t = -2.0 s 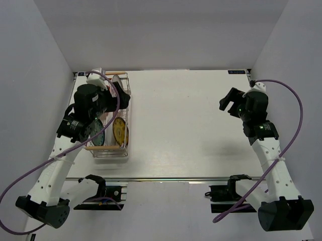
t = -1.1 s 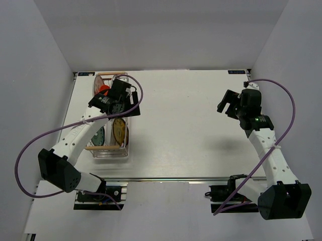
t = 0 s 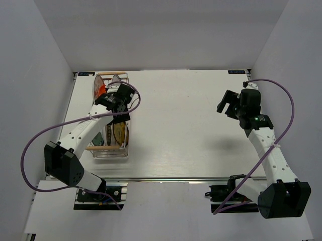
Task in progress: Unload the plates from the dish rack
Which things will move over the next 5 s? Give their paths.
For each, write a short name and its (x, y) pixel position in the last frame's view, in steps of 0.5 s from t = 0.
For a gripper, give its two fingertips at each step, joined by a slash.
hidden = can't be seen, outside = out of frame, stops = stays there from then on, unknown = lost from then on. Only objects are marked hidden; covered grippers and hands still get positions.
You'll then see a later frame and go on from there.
yellow patterned plate: (121, 132) (121, 132) (119, 130) (117, 122) (121, 101) (151, 99) (170, 108) (172, 108) (181, 109) (206, 120) (210, 122)
robot's left gripper: (111, 122)/(122, 120) (111, 128)/(118, 126) (112, 126)/(115, 126) (107, 119)/(109, 119) (107, 100)/(109, 100) (139, 96)/(141, 96) (160, 103)/(161, 103) (156, 103)/(166, 107) (117, 105)/(134, 103) (101, 116)/(119, 111) (106, 118)/(118, 116)
robot's right gripper: (219, 106)/(234, 111) (217, 107)/(233, 113) (217, 108)/(232, 113) (217, 109)/(232, 114) (212, 103)/(227, 107) (196, 101)/(205, 97) (183, 108)/(188, 104) (182, 108)/(182, 108) (192, 110)/(192, 110) (214, 123)/(214, 123) (218, 128)/(219, 128)

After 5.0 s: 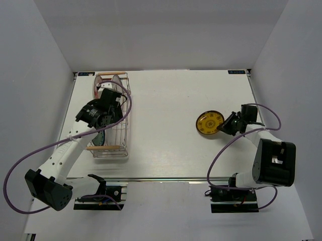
white plate with green and red rim: (109, 128) (107, 127) (108, 125) (110, 122) (112, 119) (120, 101) (165, 111) (172, 112) (174, 114) (172, 118) (170, 120)
robot's left gripper: (106, 118)/(118, 116) (106, 119)/(111, 119) (104, 119)/(107, 118) (98, 117)/(101, 117) (97, 112)/(97, 112) (103, 96)/(104, 96) (152, 101)/(152, 101) (156, 102)/(157, 102) (120, 104)/(138, 101) (93, 118)/(111, 111) (84, 128)/(101, 121)
robot's right gripper: (218, 127)/(219, 128) (216, 125)/(226, 134) (223, 114)/(235, 124) (225, 116)/(236, 125) (224, 116)/(236, 126) (215, 104)/(224, 110) (197, 103)/(203, 101) (188, 109)/(188, 109) (191, 111)/(191, 111) (187, 118)/(187, 118) (183, 118)/(184, 118)

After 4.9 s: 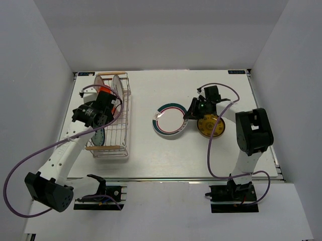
teal floral plate: (98, 133) (98, 133) (98, 133) (98, 133) (97, 132) (96, 128) (100, 109) (132, 93) (156, 109) (165, 116) (178, 116)
robot's left gripper: (85, 126)/(103, 119) (81, 128)/(99, 120) (86, 128)/(100, 123) (88, 129)/(95, 126) (88, 129)/(91, 129) (88, 126)/(90, 125) (81, 111)/(82, 110) (113, 88)/(114, 88) (146, 103)/(146, 103) (154, 108)/(155, 108) (143, 105)/(155, 108)
robot's right gripper: (183, 117)/(184, 118) (179, 122)/(188, 124) (186, 109)/(198, 111) (193, 106)/(207, 109) (195, 106)/(209, 110) (194, 107)/(207, 110) (193, 107)/(206, 110) (184, 105)/(194, 103) (180, 112)/(186, 109) (177, 113)/(178, 113) (184, 115)/(184, 115)

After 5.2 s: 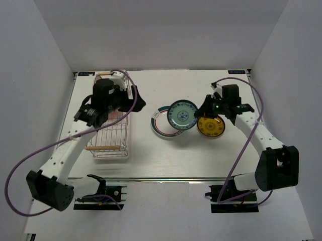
teal floral plate: (183, 115) (211, 122) stops
white plate with red characters: (118, 93) (118, 93) (118, 93) (118, 93) (118, 93) (118, 93) (117, 93) (116, 85) (131, 84) (167, 102) (178, 108)
robot's left gripper: (129, 101)/(145, 103) (106, 107)/(123, 103) (105, 110)/(123, 106) (103, 110)/(120, 105) (105, 96)/(121, 92) (109, 95)/(115, 94) (109, 95)/(109, 95) (103, 87)/(103, 87) (121, 81)/(121, 81) (157, 105)/(157, 105) (162, 108)/(162, 108)
robot's right gripper: (195, 114)/(195, 114) (223, 124)/(223, 124) (223, 126)/(225, 127) (217, 124)/(230, 132) (220, 121)/(233, 129) (221, 120)/(234, 127) (221, 120)/(234, 127) (220, 119)/(233, 127) (210, 109)/(221, 112) (198, 109)/(204, 106) (192, 111)/(192, 111)

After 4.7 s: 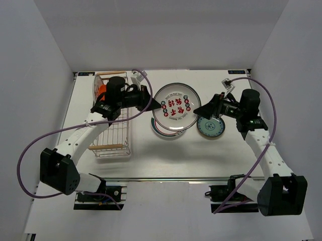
white plate with red characters: (177, 107) (179, 108) (178, 111) (174, 116) (171, 120) stops
robot's left gripper: (161, 106)/(161, 106) (157, 107)/(165, 109) (117, 100)/(134, 97) (105, 108)/(123, 102) (106, 109)/(124, 103) (105, 112)/(121, 106) (103, 111)/(119, 105) (105, 110)/(118, 105) (106, 111)/(117, 106) (106, 110)/(115, 105) (106, 109)/(110, 107)
robot's right gripper: (194, 110)/(200, 108) (192, 111)/(192, 111) (194, 115)/(194, 115) (185, 119)/(185, 119) (178, 118)/(189, 123) (181, 117)/(193, 121) (178, 114)/(190, 117) (181, 112)/(194, 115) (182, 114)/(195, 117) (184, 115)/(197, 117) (185, 115)/(198, 118)

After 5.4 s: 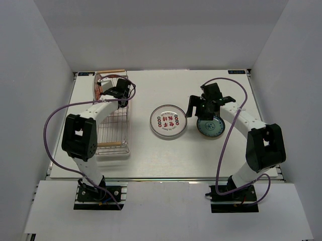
orange plate: (107, 95) (109, 91) (113, 85) (130, 84) (160, 94) (172, 102) (189, 110) (205, 117) (211, 120) (211, 124) (211, 124)
robot's left gripper: (106, 107)/(108, 106) (105, 105)/(105, 105) (103, 99)/(103, 99) (114, 87)/(114, 87) (148, 102)/(148, 102) (154, 106)/(154, 106) (125, 100)/(141, 97) (101, 105)/(117, 97) (100, 107)/(116, 100) (97, 105)/(114, 98) (90, 102)/(107, 95)
robot's right gripper: (186, 116)/(199, 119) (186, 116)/(199, 119) (185, 116)/(199, 118) (178, 109)/(188, 108) (175, 106)/(183, 103) (178, 103)/(178, 103) (195, 105)/(195, 106) (213, 124)/(213, 125) (217, 125)/(218, 126) (215, 124)/(226, 133) (223, 123)/(235, 132)

